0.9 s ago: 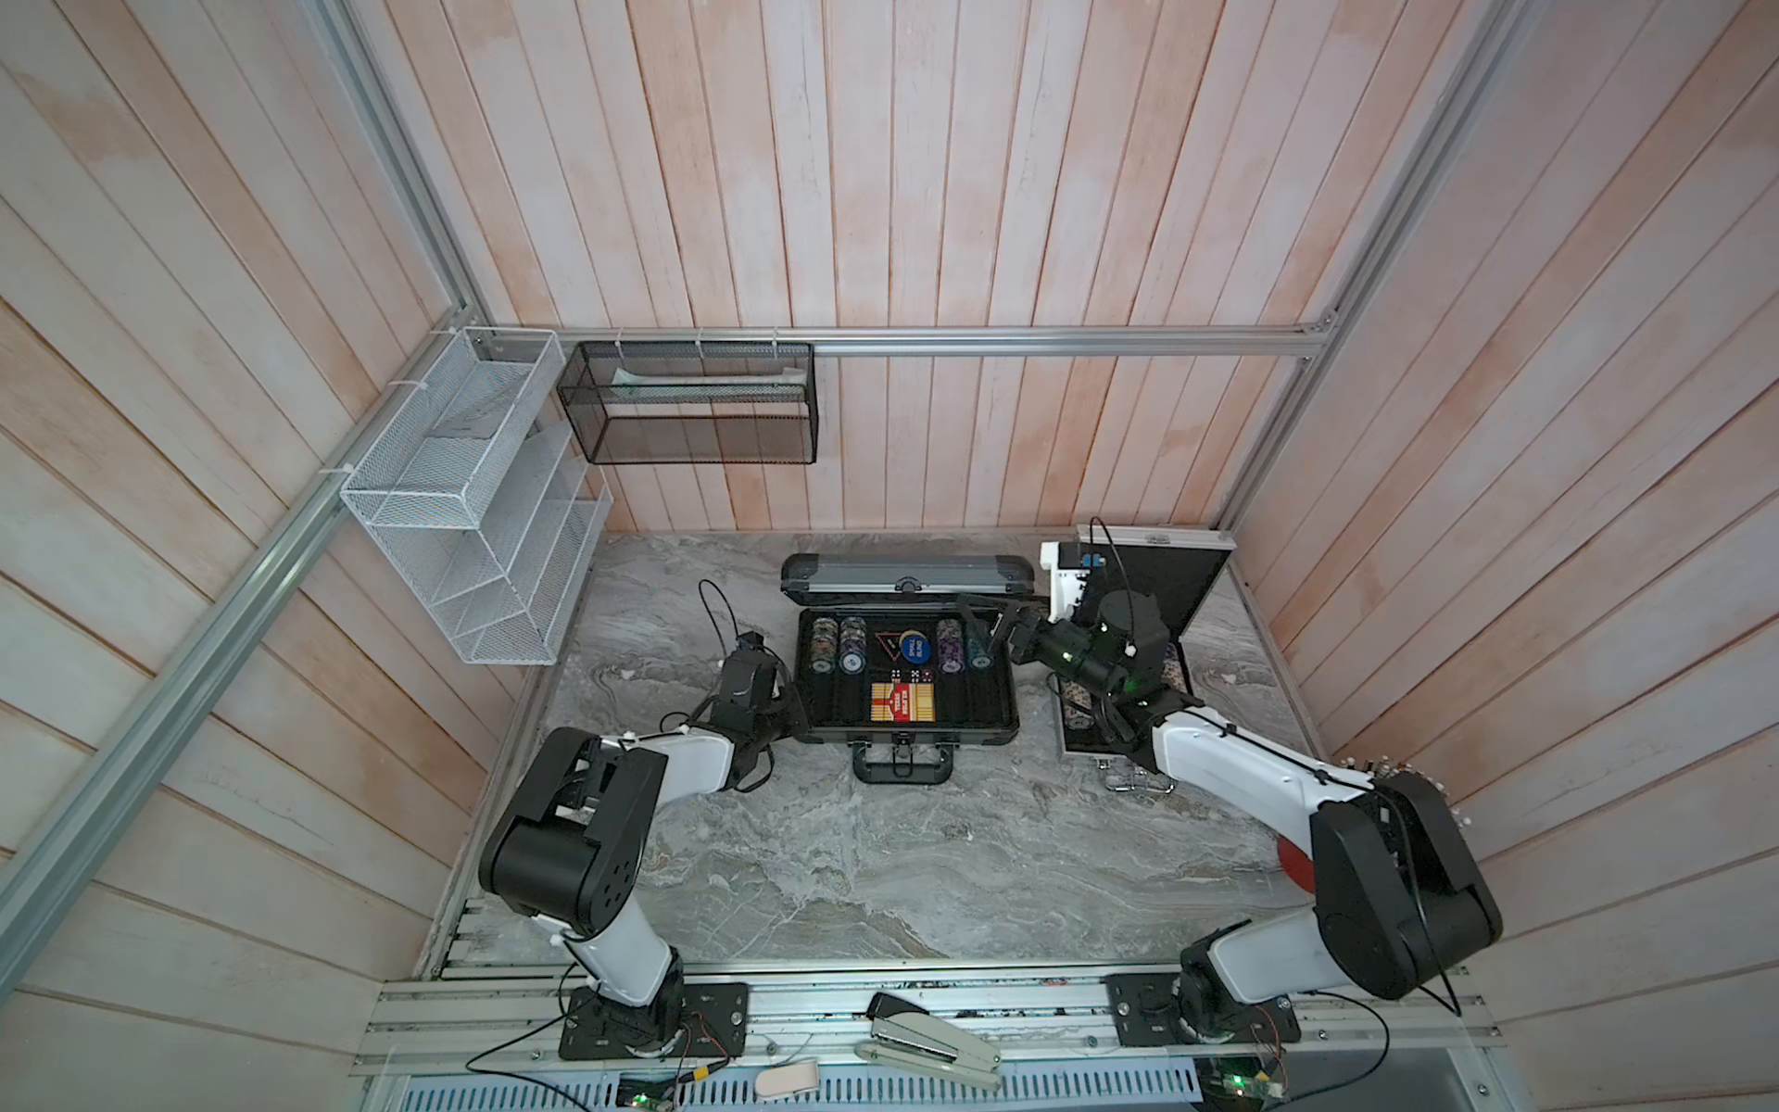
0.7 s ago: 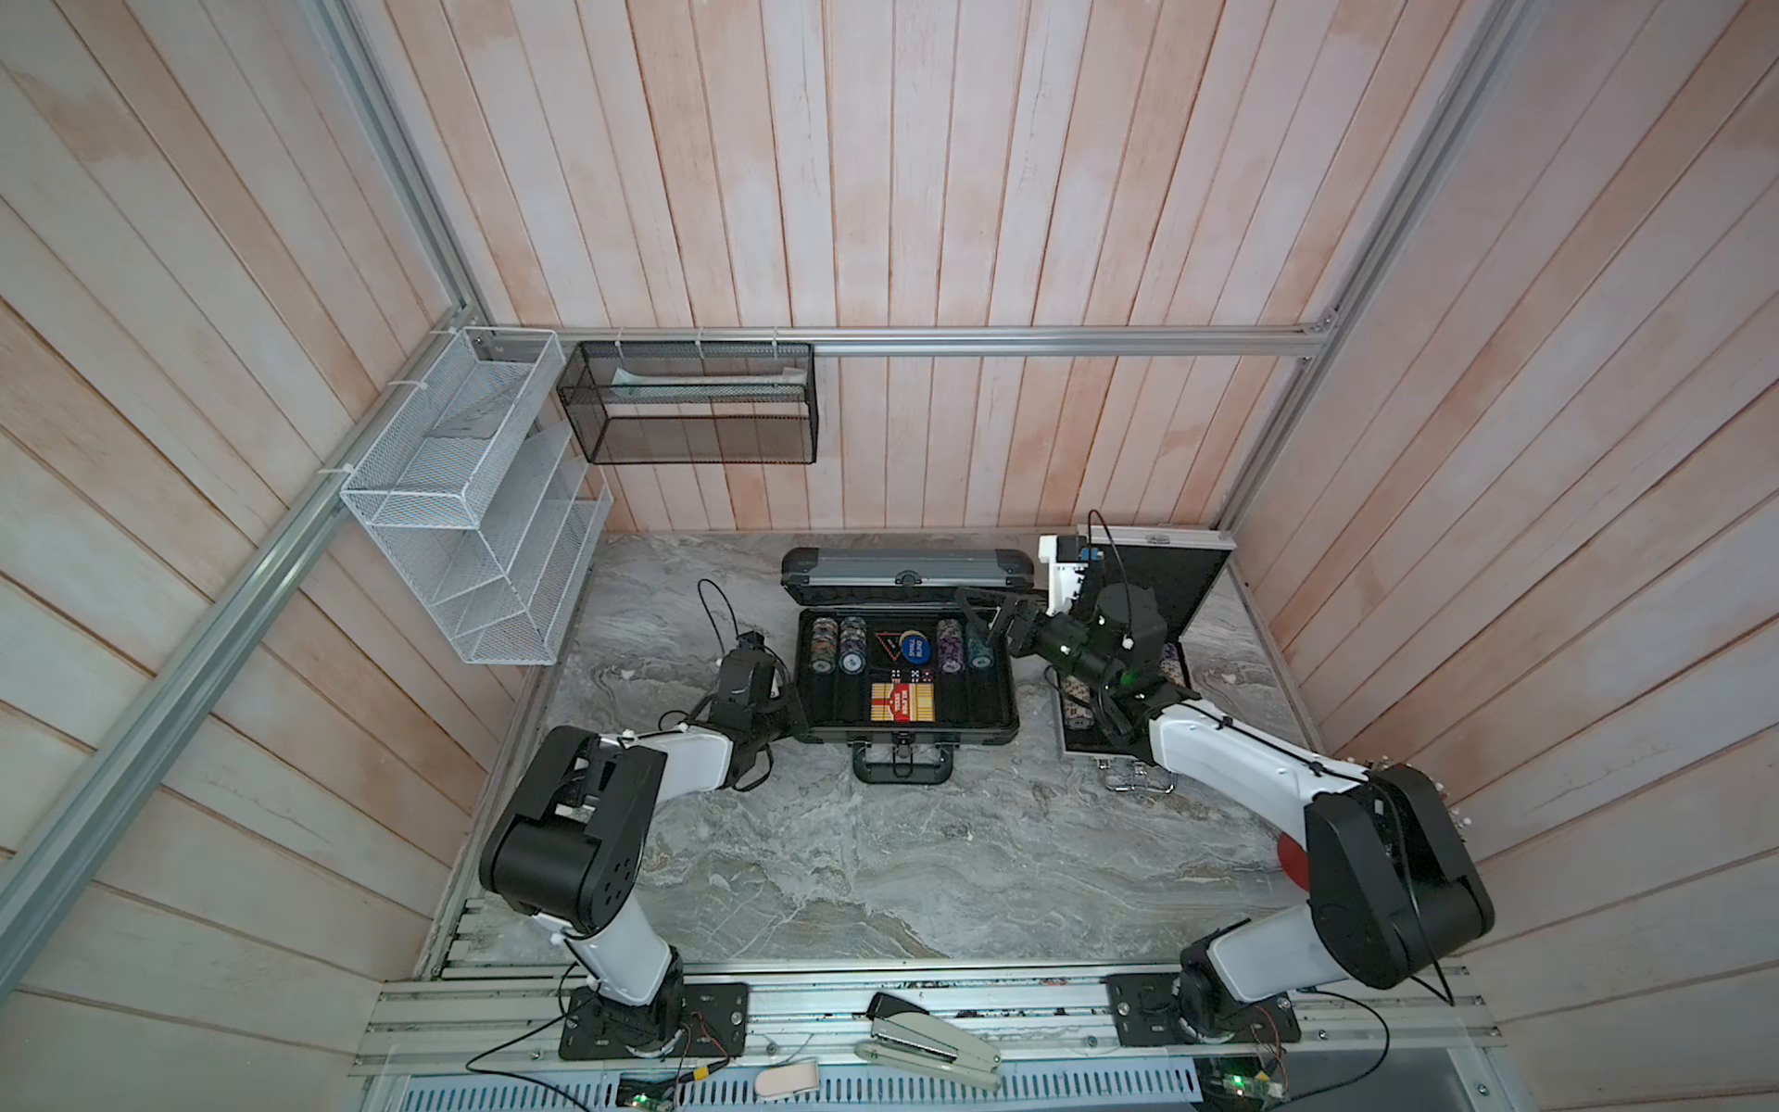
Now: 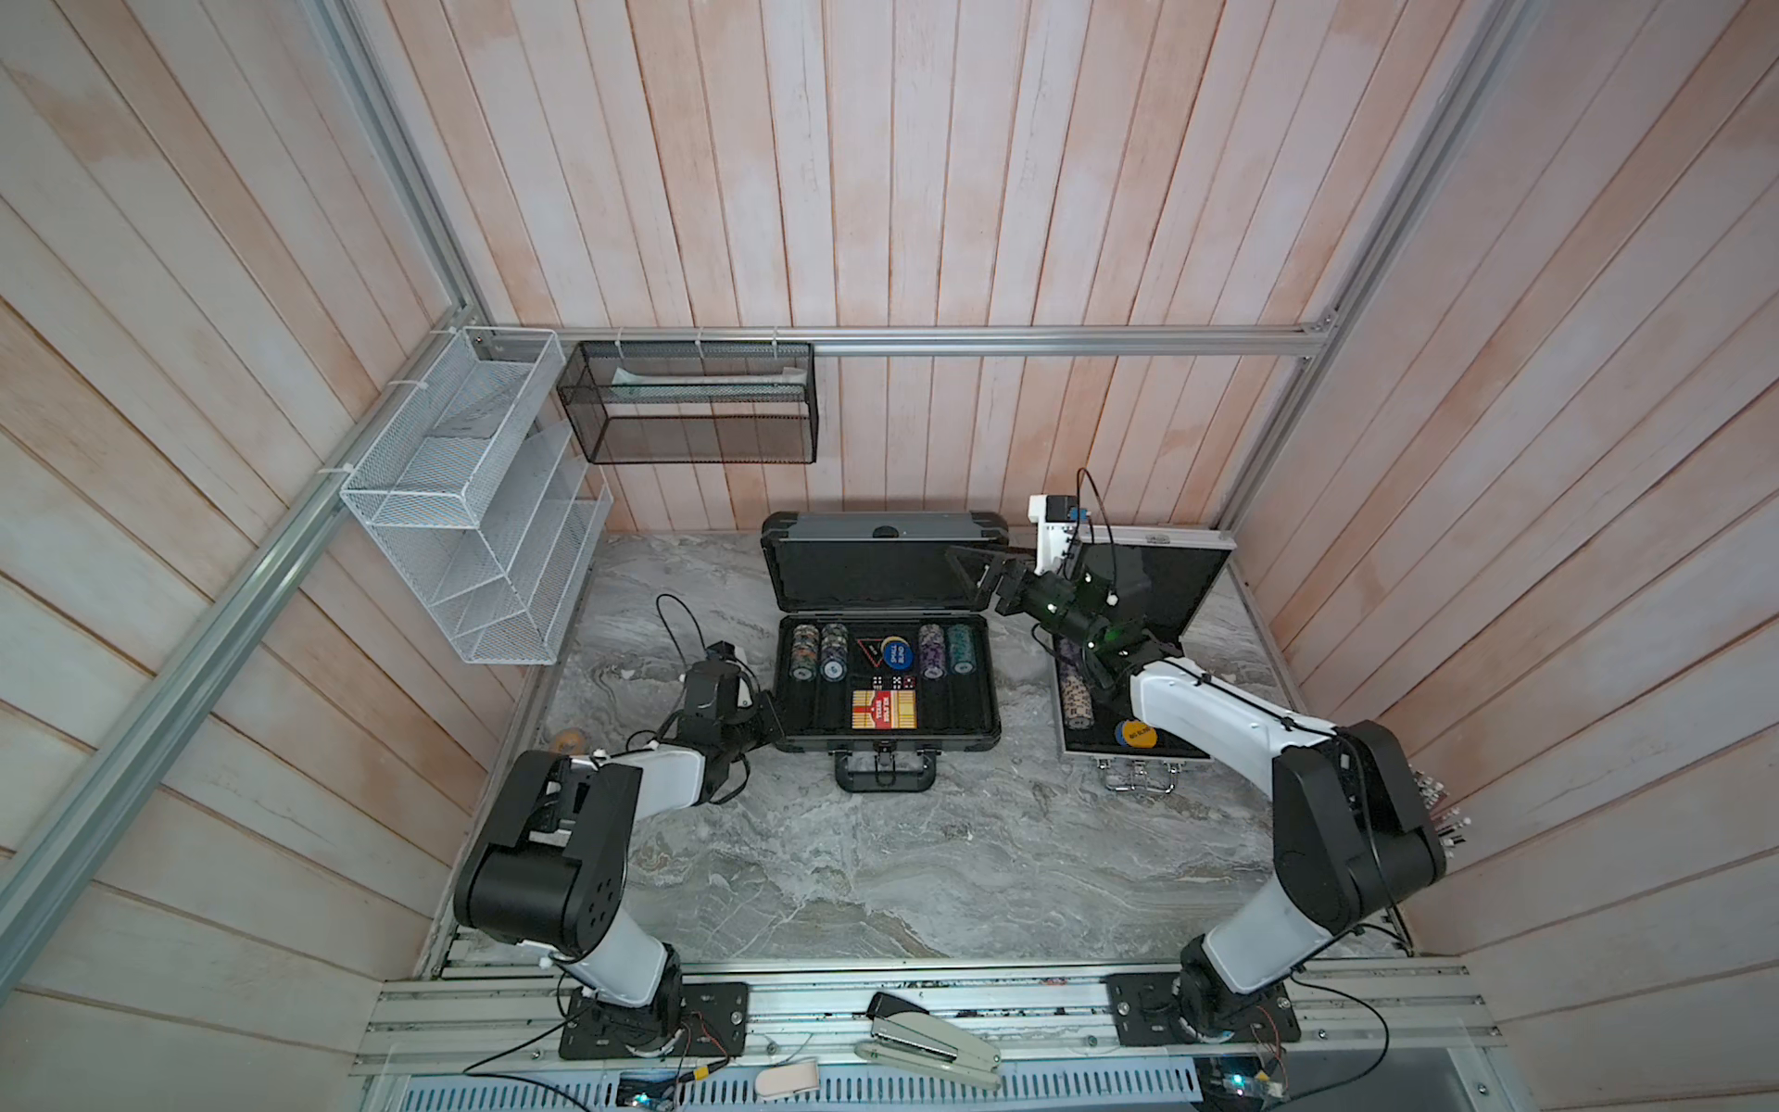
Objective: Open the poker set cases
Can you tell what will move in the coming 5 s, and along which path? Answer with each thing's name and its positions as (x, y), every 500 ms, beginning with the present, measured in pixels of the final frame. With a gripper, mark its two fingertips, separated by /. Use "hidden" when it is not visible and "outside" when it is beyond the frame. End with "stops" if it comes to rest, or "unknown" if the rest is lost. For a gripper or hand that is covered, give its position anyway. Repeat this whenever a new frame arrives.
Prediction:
black poker case: (887, 639) (856, 634) stops
robot's left gripper: (774, 710)/(783, 706) (748, 729)/(757, 724) (742, 733)/(751, 728) (731, 730)/(743, 723) (724, 727)/(739, 717) (705, 724)/(739, 702) (695, 719)/(747, 691) (680, 714)/(734, 685) (662, 702)/(723, 677) (633, 704)/(702, 686) (628, 693)/(696, 677)
robot's right gripper: (947, 552)/(984, 550) (931, 534)/(966, 536) (930, 540)/(964, 543) (955, 562)/(997, 558) (1010, 596)/(1068, 578) (1099, 650)/(1174, 642) (1154, 673)/(1232, 681) (1144, 681)/(1216, 690) (1131, 682)/(1199, 687) stops

